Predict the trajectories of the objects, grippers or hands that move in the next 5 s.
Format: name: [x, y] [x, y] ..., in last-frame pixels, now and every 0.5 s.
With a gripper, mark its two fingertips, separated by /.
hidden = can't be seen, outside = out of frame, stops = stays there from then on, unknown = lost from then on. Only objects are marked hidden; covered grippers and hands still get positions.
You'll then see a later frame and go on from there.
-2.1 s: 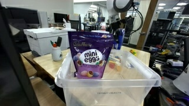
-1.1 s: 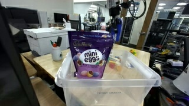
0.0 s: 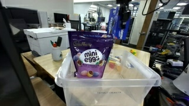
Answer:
blue Oreo Cakesters box: [119, 24] [118, 27] [119, 27] [123, 23] [131, 21] [143, 15] [151, 8] [147, 14] [137, 23] [127, 30] [117, 36]
gripper: [123, 29]/[123, 29] [126, 32]/[126, 33] [129, 33]/[129, 33] [138, 29]/[139, 29] [151, 27]/[153, 27] [167, 22]/[169, 22] [180, 15]/[182, 15] [170, 22]/[171, 22] [159, 30]/[161, 29] [144, 35]/[145, 35] [135, 42]/[136, 42]

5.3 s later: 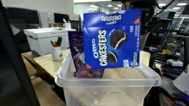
blue Oreo Cakesters box: [112, 39] [108, 48] [99, 54] [97, 59] [95, 63] [93, 66] [93, 65] [91, 63] [90, 62] [89, 59] [88, 57]
clear plastic bin: [106, 82] [106, 82] [106, 82] [105, 82] [105, 82] [104, 81] [100, 76] [97, 72] [93, 68] [92, 67] [91, 65]
purple Cadbury Mini Eggs bag: [90, 55] [90, 55] hidden hidden hidden [89, 54] [87, 53] [85, 51] [83, 49] [84, 47] [84, 46]
gripper: [133, 46]/[134, 46] [130, 54]/[131, 54] [119, 59]/[120, 59] [112, 62]/[113, 62] [111, 63]/[112, 63] [110, 64]/[111, 64] [108, 64]/[109, 64] [106, 64]/[106, 64] [105, 63]/[106, 63] [108, 60]/[108, 60] [106, 58]/[112, 57]

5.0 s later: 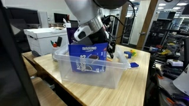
blue Oreo Cakesters box: [88, 57] [90, 58] [92, 59] [94, 60] stops
gripper: [106, 58]/[112, 57] [104, 53]/[114, 52] [104, 50]/[118, 46] [104, 44]/[117, 39] [104, 36]/[113, 31] [103, 30]/[108, 27] [103, 27]/[103, 27] [107, 23]/[104, 24] [111, 22]/[107, 24] [112, 24]/[107, 26] [114, 33]/[111, 33]

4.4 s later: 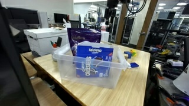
blue Oreo Cakesters box: [94, 60] [94, 60] [94, 60] [93, 61] [91, 62] [90, 62] [89, 63] stops
clear plastic bin: [91, 65] [91, 65] [91, 65] [89, 65] [87, 66] [87, 67] [87, 68] stops
gripper: [111, 23]/[107, 25] [113, 31]/[110, 32] [117, 38]/[117, 38] [117, 47]/[117, 47] [120, 49]/[120, 49] [122, 50]/[122, 50] [123, 51]/[123, 51] [124, 52]/[124, 52] [124, 53]/[124, 53] [114, 41]/[115, 40] [111, 37]/[113, 34]

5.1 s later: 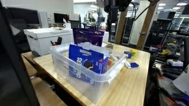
blue Oreo Cakesters box: [88, 63] [88, 63] [88, 63] [88, 63] [87, 63] [87, 63] [84, 63] [81, 62] [80, 62] stops
gripper: [111, 35]/[113, 33] [115, 38]/[115, 38] [121, 51]/[122, 51] [112, 59]/[112, 59] [110, 63]/[110, 63] [106, 67]/[106, 67] [99, 66]/[99, 66] [91, 67]/[91, 67] [88, 55]/[88, 55] [83, 36]/[83, 36] [85, 24]/[85, 24]

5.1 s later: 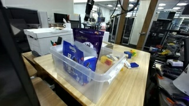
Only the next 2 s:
gripper: [86, 21]/[85, 22] [95, 16]/[95, 16] [108, 19]/[107, 19] [118, 19]/[117, 18] [122, 24]/[122, 24]

